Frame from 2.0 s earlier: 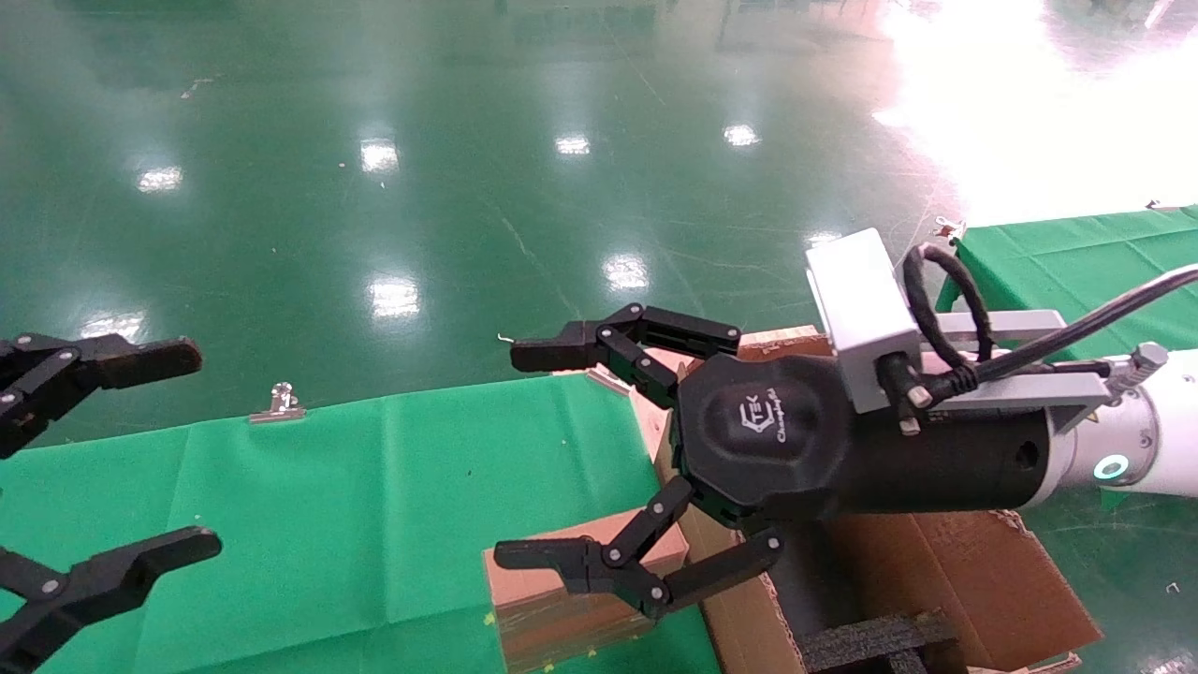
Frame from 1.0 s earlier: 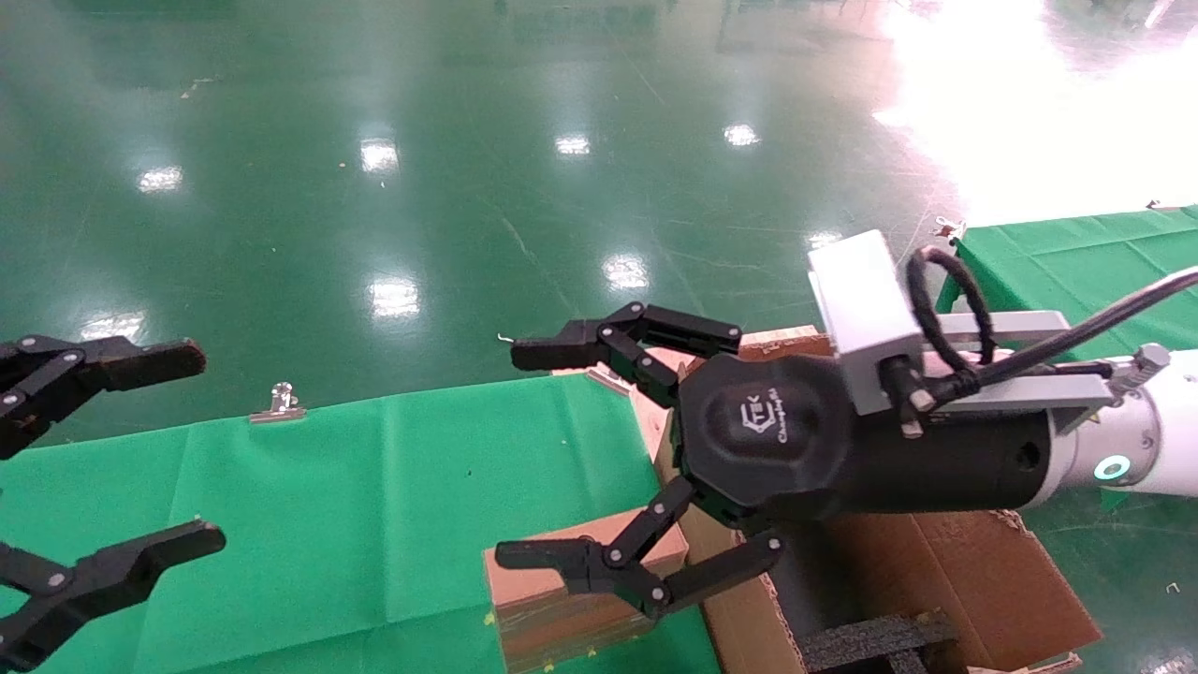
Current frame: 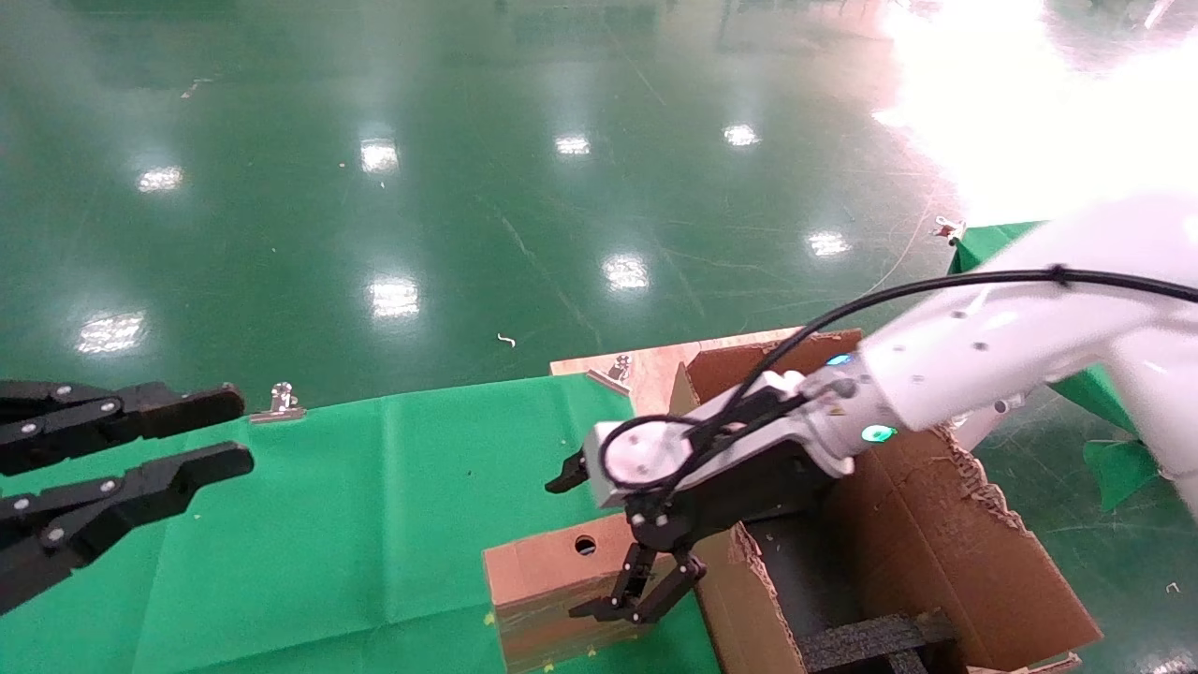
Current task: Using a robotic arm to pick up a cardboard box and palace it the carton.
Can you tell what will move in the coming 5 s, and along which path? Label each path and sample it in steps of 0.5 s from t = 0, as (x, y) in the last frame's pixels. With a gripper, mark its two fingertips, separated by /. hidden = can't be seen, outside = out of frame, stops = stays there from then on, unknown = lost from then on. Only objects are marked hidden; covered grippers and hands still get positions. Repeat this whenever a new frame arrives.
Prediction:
small brown cardboard box: (584, 588) (584, 588) (584, 588) (584, 588) (586, 586) (603, 474) (621, 363) (714, 302) (861, 353) (906, 434) (906, 432)
robot's left gripper: (99, 489)/(90, 422) (102, 461)/(99, 445) (101, 458)/(100, 447) (100, 479)/(93, 430) (84, 525)/(69, 400) (64, 554)/(47, 386) stops
robot's right gripper: (574, 604)/(552, 505) (597, 599)/(562, 514) (613, 598)/(574, 517) (608, 594)/(574, 524) (596, 583)/(576, 541) (592, 498)/(581, 473) (614, 330)/(605, 303) (714, 276)/(707, 249) (899, 331)/(896, 306) (937, 412)/(933, 388) (930, 396)/(930, 374)

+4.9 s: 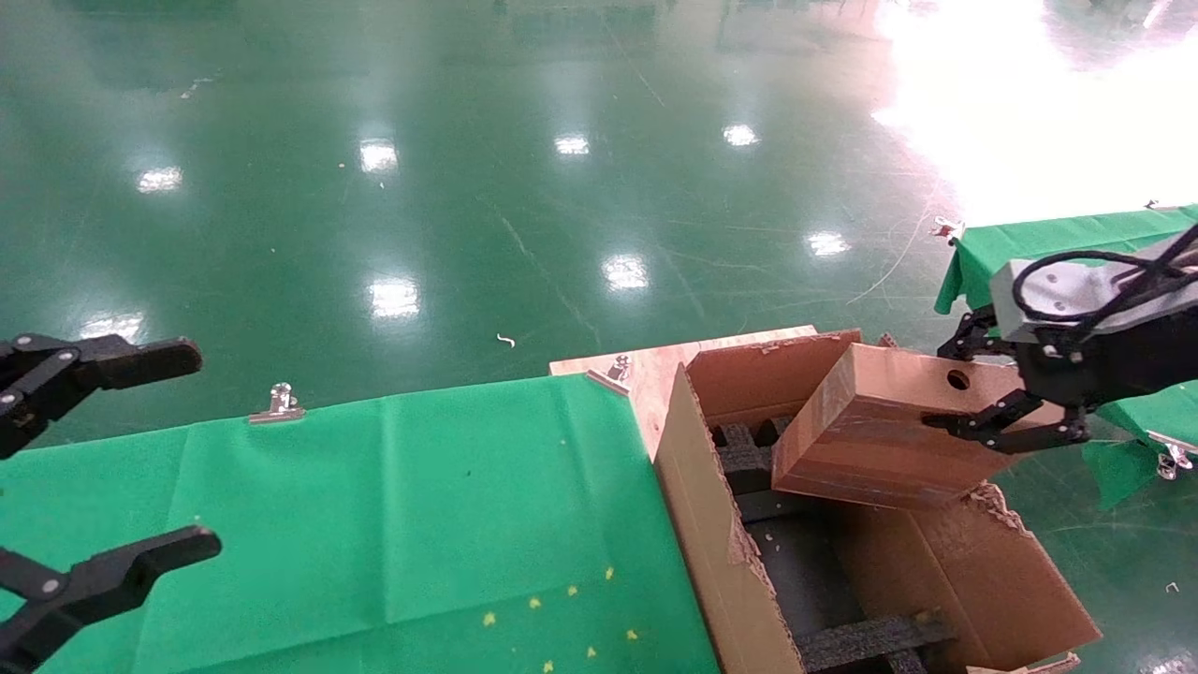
small brown cardboard box: (908, 427) (897, 455) (918, 461) (936, 465) (948, 471) (953, 491) (940, 507) (928, 520) (917, 529) (908, 537) (901, 542)
robot's right gripper: (932, 401)/(930, 378) (916, 413)/(924, 396) (931, 432)/(945, 421) (936, 430)/(951, 420) (949, 439)/(967, 431) (952, 457)/(971, 451) (944, 479)/(962, 474) (934, 500)/(949, 495) (919, 514)/(932, 509) (910, 527)/(922, 522) (901, 544)/(913, 539)

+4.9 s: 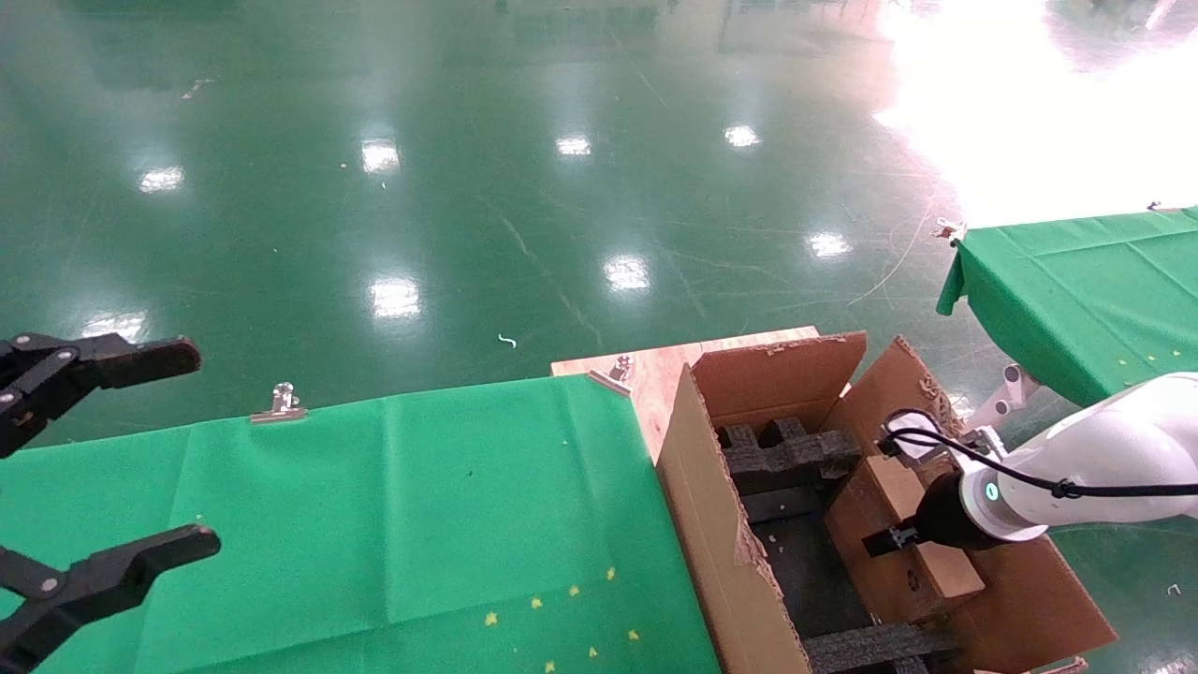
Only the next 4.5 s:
small brown cardboard box: (902, 541) (896, 545) (891, 549) (873, 546) (860, 545) stops
robot's right gripper: (904, 541)/(915, 536) (890, 544)/(901, 539) (885, 542)/(899, 535) (883, 532)/(912, 518) (857, 475)/(908, 456) (732, 350)/(792, 343) (656, 338)/(717, 340) (602, 376)/(659, 359) (531, 432)/(577, 381) (488, 486)/(517, 392)

